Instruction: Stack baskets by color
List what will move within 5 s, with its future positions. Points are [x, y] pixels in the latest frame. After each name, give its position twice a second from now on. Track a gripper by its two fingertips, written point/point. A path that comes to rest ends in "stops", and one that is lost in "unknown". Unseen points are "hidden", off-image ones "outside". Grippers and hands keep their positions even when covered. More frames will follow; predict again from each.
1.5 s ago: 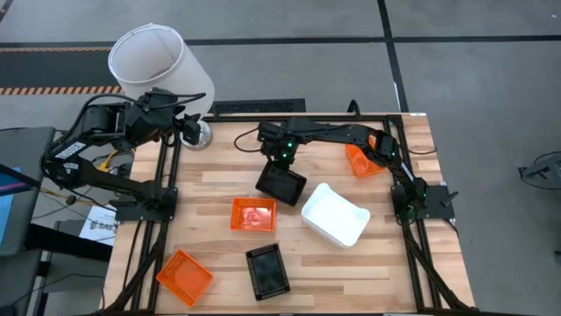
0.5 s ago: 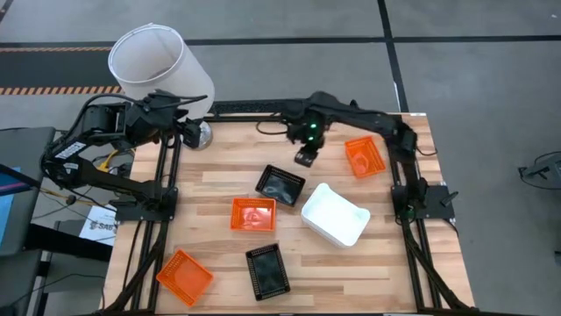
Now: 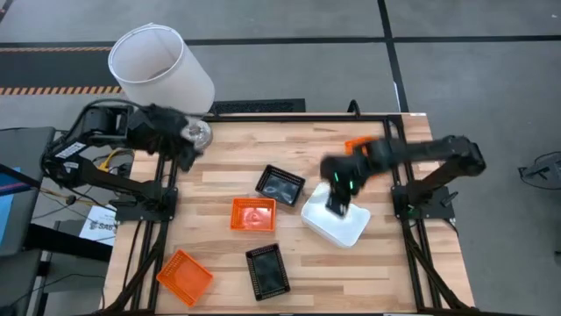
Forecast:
black plastic basket: [267, 271] [267, 271] [267, 271] [267, 271] [278, 273] [296, 277] [301, 276] [306, 270] [306, 249] [292, 183] [284, 153]
orange plastic basket: [185, 277] [185, 277] [186, 277] [195, 268] [231, 248] [268, 237] stops
orange plastic basket: [253, 214] [253, 214] [253, 214] [253, 214] [264, 212] [280, 207] stops
robot's left gripper: [195, 143]/[203, 152] [194, 223]/[195, 237] [171, 268]/[174, 282] [192, 270]/[193, 271] [241, 240]/[241, 240] [284, 222]/[284, 222] [260, 205]/[260, 207] [229, 189]/[232, 201] [222, 194]/[225, 203] [216, 185]/[217, 193] [204, 172]/[206, 180]
robot's right gripper: [331, 204]/[335, 197] [333, 244]/[337, 237] [339, 260]/[342, 252] [336, 263]/[339, 255] [330, 263]/[333, 256] [322, 252]/[325, 244] [316, 284]/[313, 266] [323, 293]/[317, 279] [326, 283]/[326, 283] [285, 183]/[285, 183] [278, 178]/[278, 178]

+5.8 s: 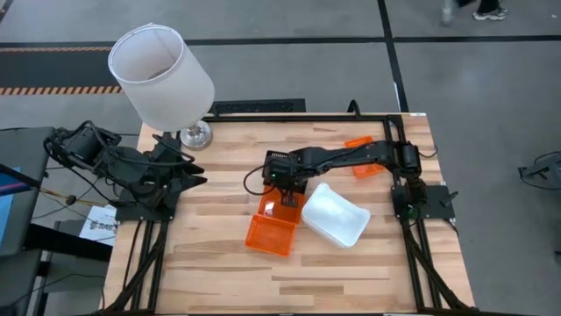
robot's right gripper: [285, 186]/[285, 186] [286, 185]/[286, 185] [286, 186]/[286, 186] [287, 188]/[287, 184] [291, 187]/[292, 182] [287, 186]/[289, 177] [276, 207]/[279, 195] [281, 243]/[281, 231] [280, 261]/[278, 249] [276, 262]/[276, 249] [279, 255]/[279, 249]

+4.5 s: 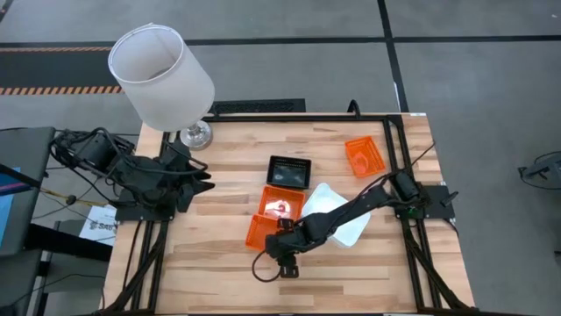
orange plastic basket: [271, 235] [270, 233] [263, 206] [330, 138] [361, 136] [363, 144] [363, 146] [363, 153] [363, 160] [356, 164] [351, 166]
orange plastic basket: [365, 156] [365, 156] [365, 156] [365, 156] [365, 156] [366, 155] [363, 166] [363, 165] [362, 165] [355, 167] [351, 167]
robot's left gripper: [210, 177]/[213, 185] [210, 177]/[213, 185] [209, 176]/[212, 184] [207, 168]/[210, 175] stops
robot's right gripper: [276, 262]/[276, 249] [279, 255]/[279, 249] [272, 240]/[272, 240] [337, 158]/[337, 158] [356, 155]/[357, 155] [353, 161]/[354, 161] [357, 162]/[357, 162] [360, 170]/[361, 170] [360, 179]/[361, 179] [352, 181]/[353, 180] [345, 182]/[348, 179]

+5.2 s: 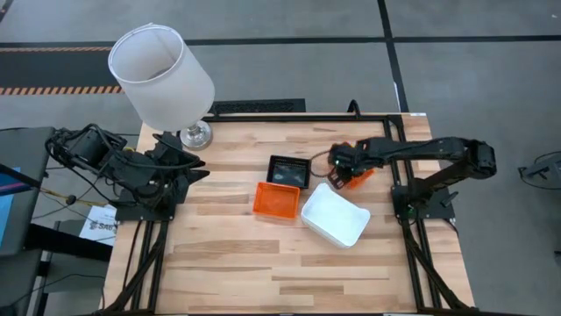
orange plastic basket: [276, 201] [276, 201] [276, 201] [273, 200] [265, 197] [303, 172] [343, 148] [347, 154] [351, 160] [353, 165] [353, 166]
robot's right gripper: [341, 176]/[348, 171] [284, 191]/[288, 183] [267, 222]/[268, 209] [272, 221]/[272, 211] [259, 214]/[259, 213] [305, 154]/[305, 154] [342, 156]/[342, 156] [344, 163]/[344, 163] [344, 166]/[344, 166] [335, 169]/[342, 162] [339, 151]/[345, 143]

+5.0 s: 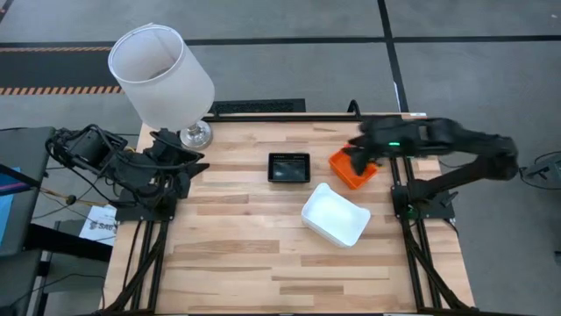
robot's left gripper: [204, 156]/[208, 164] [210, 162]/[210, 173] [195, 176]/[191, 186] [194, 188]/[189, 196] [206, 200]/[201, 208] [213, 206]/[209, 214] stops
robot's right gripper: [339, 151]/[345, 143] [366, 160]/[368, 150] [379, 159]/[378, 150] [378, 170]/[375, 161] [363, 184]/[361, 176] [356, 191]/[355, 182] stops

